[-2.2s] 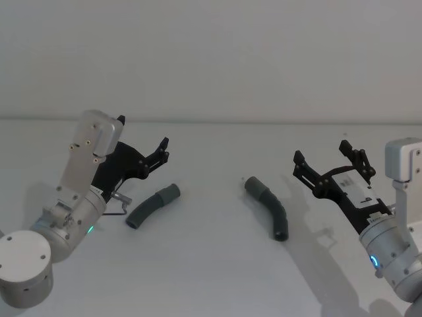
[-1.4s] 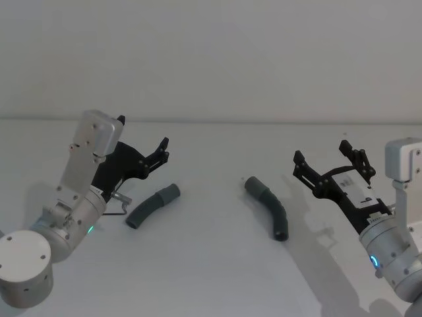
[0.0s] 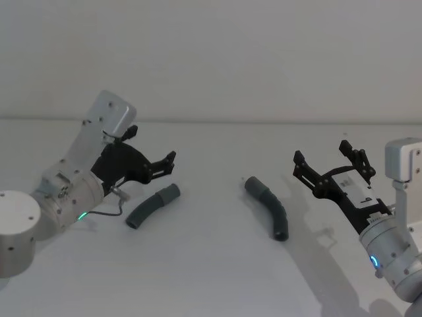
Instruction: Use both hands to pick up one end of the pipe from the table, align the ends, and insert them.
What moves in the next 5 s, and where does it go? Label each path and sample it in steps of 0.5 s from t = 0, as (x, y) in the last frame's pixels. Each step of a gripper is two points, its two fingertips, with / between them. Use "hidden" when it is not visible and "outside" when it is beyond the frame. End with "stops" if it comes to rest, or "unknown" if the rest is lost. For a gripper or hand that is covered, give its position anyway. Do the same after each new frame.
robot's left gripper: (137, 127)/(173, 153) (138, 147)/(170, 176) (141, 158)/(171, 188) (142, 165)/(172, 194) (141, 170)/(171, 197) (141, 172)/(171, 198) (144, 173)/(173, 200) (147, 177)/(175, 203) (149, 180)/(173, 203) (155, 186)/(167, 198) (156, 187)/(165, 196)

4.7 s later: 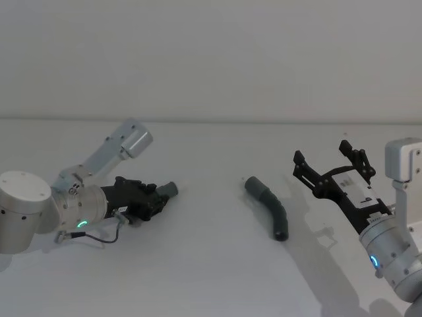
gray corrugated pipe with open socket: (271, 205) (271, 205) (271, 205) (271, 205) (271, 205) (271, 205) (271, 205) (271, 205) (271, 205) (273, 205) (276, 197)
robot's right gripper: (298, 154)/(341, 143) (298, 154)/(341, 143) (292, 160)/(335, 147) (272, 185)/(311, 166) (258, 201)/(294, 180) (260, 204)/(295, 185) (259, 208)/(294, 190) (256, 210)/(291, 193) (260, 208)/(285, 196) (268, 205)/(278, 200) (268, 205)/(278, 200)

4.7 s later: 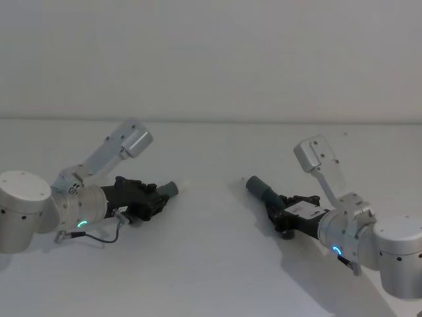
gray corrugated pipe with white connector: (156, 199) (157, 187) (159, 175) (158, 163) (159, 165) (164, 169) (170, 175) (174, 182) (178, 187) (181, 189) (181, 190)
gray corrugated pipe with open socket: (274, 204) (277, 191) (279, 179) (284, 169) (285, 178) (281, 188) (277, 196) (277, 199) (279, 202) stops
robot's left gripper: (156, 187)/(166, 197) (156, 187)/(166, 196) (162, 166)/(172, 176) (160, 150)/(169, 162) (161, 152)/(167, 166) (167, 157)/(171, 172) (175, 162)/(178, 179) (179, 170)/(181, 187) (183, 174)/(185, 191) (186, 176)/(187, 194) (186, 177)/(188, 195)
robot's right gripper: (268, 205)/(278, 200) (269, 203)/(279, 198) (273, 182)/(282, 177) (278, 169)/(288, 161) (281, 182)/(289, 172) (277, 196)/(282, 185) (273, 204)/(278, 192) (274, 207)/(279, 194) (275, 211)/(280, 198) stops

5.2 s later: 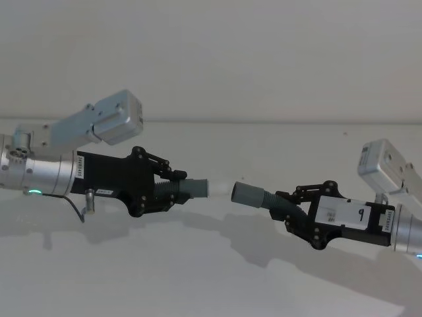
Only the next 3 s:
gray corrugated pipe with open socket: (275, 203) (273, 203) (271, 202) (269, 200) (267, 201) (263, 202) (263, 203)
robot's right gripper: (272, 211)/(277, 198) (270, 212)/(274, 199) (268, 211)/(272, 197) (267, 207)/(272, 194) (264, 209)/(269, 195) (259, 211)/(264, 197) (257, 211)/(262, 198)

